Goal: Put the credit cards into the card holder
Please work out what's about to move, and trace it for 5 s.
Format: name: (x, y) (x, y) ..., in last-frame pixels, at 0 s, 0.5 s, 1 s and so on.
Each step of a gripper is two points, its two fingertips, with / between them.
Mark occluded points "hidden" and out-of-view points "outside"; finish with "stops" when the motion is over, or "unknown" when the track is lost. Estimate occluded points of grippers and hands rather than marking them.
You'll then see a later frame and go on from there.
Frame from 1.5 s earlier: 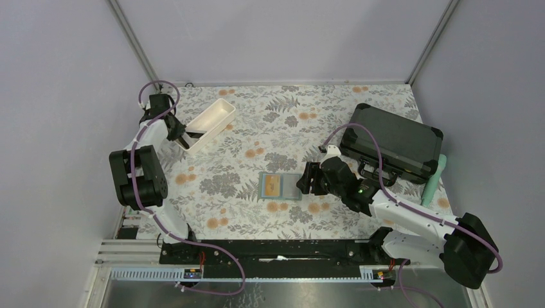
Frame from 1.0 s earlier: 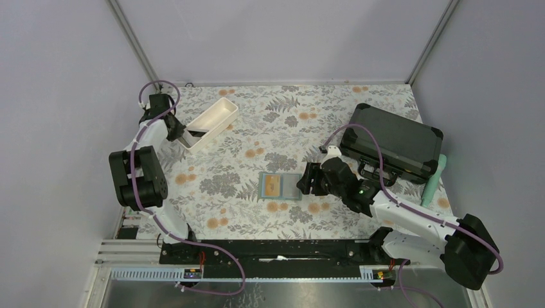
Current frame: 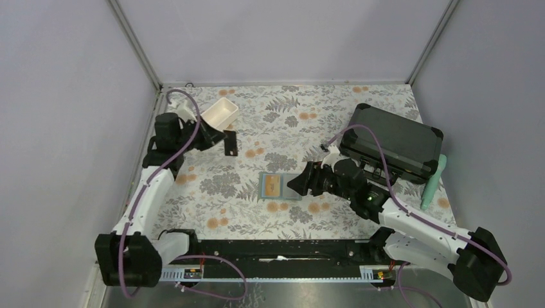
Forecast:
black credit card: (231, 143) (246, 155) (261, 167) (274, 177) (274, 178) (270, 185) (271, 189) (273, 187) stops
robot's left gripper: (225, 135)/(226, 135) (261, 157)/(261, 157) (267, 166)/(267, 166) (269, 171)/(270, 175) (270, 179)/(270, 179) (267, 185)/(267, 185) (270, 190)/(271, 189) (272, 188)/(272, 187) stops
robot's right gripper: (287, 183)/(298, 181) (275, 182)/(279, 179) (276, 176)/(277, 175) (277, 174)/(277, 174) (277, 176)/(278, 174) (291, 175)/(303, 175) (296, 183)/(308, 184) (297, 187)/(309, 187) (298, 187)/(307, 186) (303, 185)/(303, 185) (303, 185)/(303, 185)

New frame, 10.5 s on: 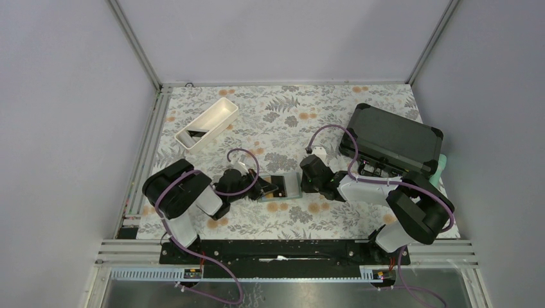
robot's left gripper: (277, 187)/(277, 187) (280, 187)/(280, 187) (279, 187)/(283, 184) (274, 184)/(283, 180) (272, 184)/(281, 181) (276, 186)/(285, 183) (279, 186)/(288, 183) (280, 187)/(290, 184) (278, 187)/(291, 183) (265, 181)/(281, 178) (261, 189)/(277, 185)

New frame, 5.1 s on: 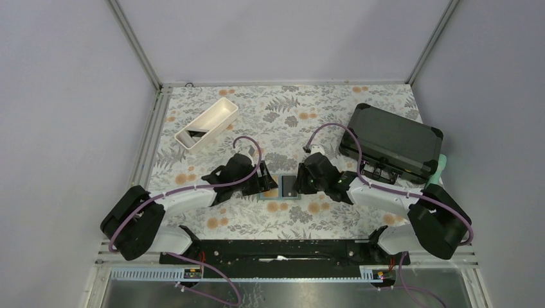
robot's left gripper: (262, 189)/(277, 185) (262, 190)/(277, 186) (264, 190)/(278, 186) (267, 189)/(280, 185) (268, 188)/(281, 184) (274, 184)/(286, 181) (285, 181)/(297, 179) (280, 177)/(294, 175) (224, 140)/(241, 130) (186, 136)/(201, 125) (182, 137)/(197, 126)
robot's right gripper: (294, 187)/(297, 187) (295, 188)/(299, 188) (296, 189)/(300, 189) (295, 190)/(299, 190) (295, 189)/(299, 189) (304, 180)/(313, 181) (312, 182)/(320, 182) (315, 180)/(325, 180) stops

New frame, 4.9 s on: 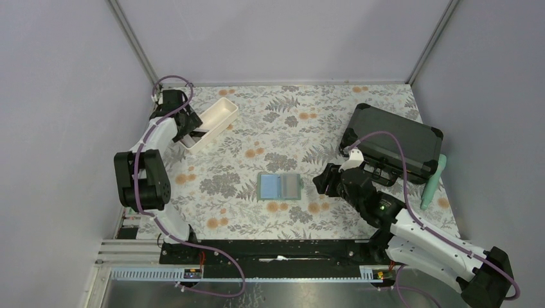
silver credit card: (186, 139) (186, 139) (187, 139) (188, 138) (188, 138) (188, 138) (189, 137) (189, 137) (189, 135) (202, 137) (242, 147)
robot's left gripper: (182, 136)/(197, 126) (181, 137)/(195, 127) (181, 139)/(195, 129) (182, 137)/(196, 127) (183, 136)/(193, 128) (183, 136)/(191, 130) (184, 134)/(186, 132) (183, 133)/(184, 132) (178, 129)/(178, 129) (191, 125)/(191, 125) (233, 139)/(233, 139)
robot's right gripper: (314, 179)/(325, 179) (313, 180)/(324, 179) (313, 180)/(324, 180) (313, 180)/(324, 180) (312, 180)/(323, 180) (312, 180)/(323, 180) (312, 181)/(323, 181) (312, 182)/(322, 182) (311, 182)/(322, 182) (303, 181)/(313, 180) (283, 180)/(291, 177)

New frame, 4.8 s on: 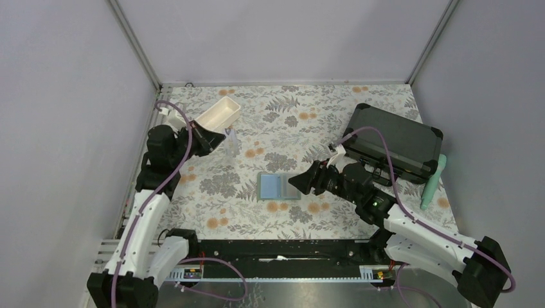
silver credit card: (232, 141) (264, 159) (274, 171) (282, 175) (288, 179) (288, 184) (286, 186) stops
robot's left gripper: (224, 135)/(224, 135) (255, 153)/(255, 153) (267, 162)/(267, 162) (260, 163)/(271, 166) (253, 187)/(270, 181) (254, 190)/(270, 185) (255, 189)/(268, 185) stops
robot's right gripper: (289, 179)/(298, 177) (275, 175)/(279, 172) (276, 169)/(276, 169) (283, 168)/(283, 168) (290, 180)/(290, 180) (288, 182)/(288, 182) (284, 182)/(284, 182) stops

